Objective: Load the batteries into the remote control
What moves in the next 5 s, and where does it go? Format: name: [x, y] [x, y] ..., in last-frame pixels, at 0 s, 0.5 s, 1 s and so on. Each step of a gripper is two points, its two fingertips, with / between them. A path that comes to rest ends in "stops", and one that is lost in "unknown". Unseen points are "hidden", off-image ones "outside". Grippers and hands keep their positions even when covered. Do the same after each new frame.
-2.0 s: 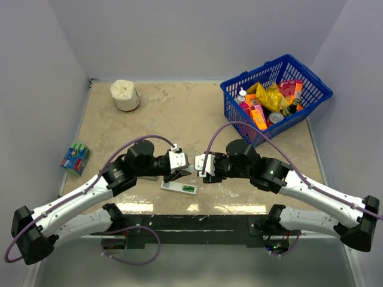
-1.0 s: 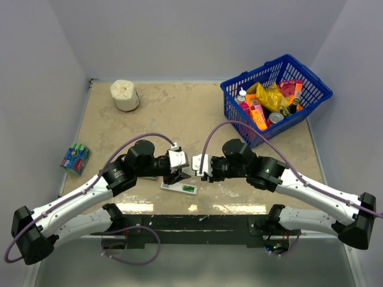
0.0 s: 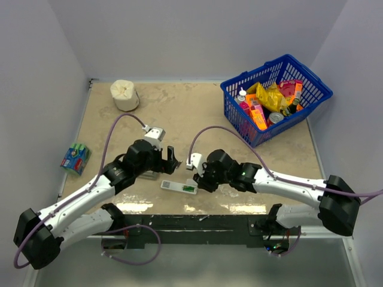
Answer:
white remote control: [179, 188] [179, 188] [179, 188] [178, 186] [176, 182] [174, 178] [173, 175] stops
white battery cover: [193, 183] [199, 161] [202, 161] [203, 161] [202, 162] [198, 168] [191, 178] [185, 183] [181, 183] stops
robot's left gripper: [159, 156]/[177, 162] [160, 181]/[178, 176] [163, 190]/[176, 181] [167, 187]/[175, 180] [165, 178]/[171, 173] [164, 172]/[170, 167] [158, 165]/[173, 155] [141, 145]/[158, 138] [140, 143]/[159, 142] stops
robot's right gripper: [198, 186]/[200, 181] [204, 166]/[207, 162] [206, 167]/[209, 162] [207, 168]/[211, 163] [207, 169]/[211, 164] [202, 172]/[206, 167] [192, 187]/[195, 183] [185, 188]/[189, 185] [179, 188]/[184, 185] stops

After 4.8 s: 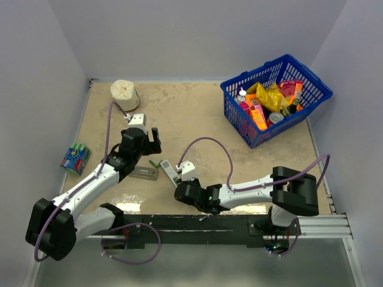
robot's left gripper: [140, 142]/[159, 142] [140, 142]/[159, 142] [140, 142]/[159, 142] [140, 143]/[160, 142] [140, 143]/[160, 142] [140, 143]/[160, 142] [140, 143]/[160, 142] [140, 143]/[160, 142] [147, 152]/[167, 152] [159, 175]/[176, 175] [164, 181]/[177, 182]
robot's right gripper: [182, 190]/[187, 187] [179, 189]/[184, 186] [180, 190]/[185, 187] [180, 190]/[185, 187] [179, 190]/[185, 187] [178, 191]/[185, 187] [178, 190]/[186, 186] [175, 190]/[186, 182] [182, 188]/[196, 179] [188, 198]/[199, 189] [186, 198]/[195, 191]

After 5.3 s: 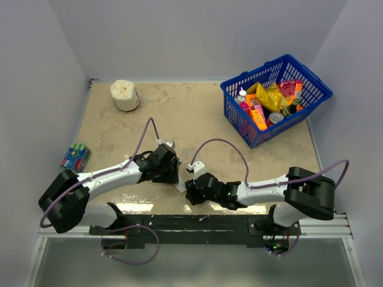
robot's left gripper: [166, 180]/[178, 181] [167, 181]/[177, 181] [168, 180]/[177, 181] [168, 180]/[176, 180] [163, 171]/[177, 171] [152, 156]/[168, 154] [155, 156]/[168, 156] [158, 157]/[168, 157] [159, 158]/[167, 159] [161, 160]/[167, 161] [163, 161]/[168, 162]
robot's right gripper: [186, 196]/[192, 191] [184, 193]/[189, 190] [185, 191]/[189, 188] [184, 190]/[188, 187] [184, 189]/[189, 186] [185, 191]/[190, 184] [184, 193]/[183, 181] [183, 193]/[180, 183] [181, 192]/[178, 183] [180, 190]/[177, 183] [178, 190]/[175, 183]

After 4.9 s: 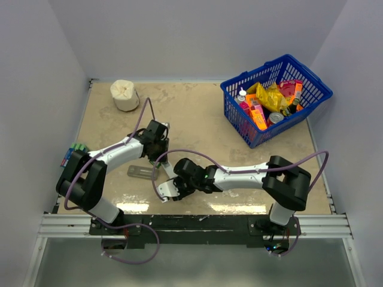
robot's left gripper: [162, 161]/[167, 162] [166, 161]/[171, 162] [162, 164]/[172, 166] [146, 127]/[166, 125] [120, 130]/[142, 124] [118, 143]/[139, 136] [121, 143]/[143, 137] [122, 142]/[144, 136] [122, 141]/[144, 136] [126, 146]/[147, 141] [126, 147]/[147, 142]
robot's right gripper: [179, 190]/[176, 183] [172, 191]/[170, 185] [175, 189]/[172, 182] [180, 167]/[181, 150] [186, 162]/[198, 151] [181, 187]/[191, 180] [177, 183]/[187, 178] [177, 183]/[186, 179] [179, 185]/[185, 182] [186, 191]/[191, 187] [189, 195]/[198, 185]

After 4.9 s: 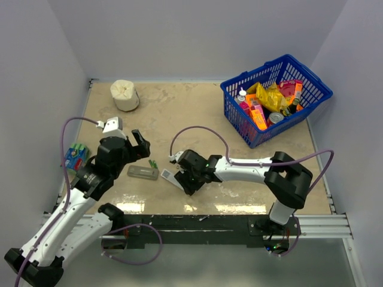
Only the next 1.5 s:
robot's left gripper: [127, 147]/[148, 143] [113, 141]/[135, 134] [68, 117]/[94, 107] [40, 118]/[66, 104]
robot's right gripper: [187, 192]/[193, 186] [195, 163]/[212, 153] [237, 108]/[264, 109] [280, 100]/[308, 109]

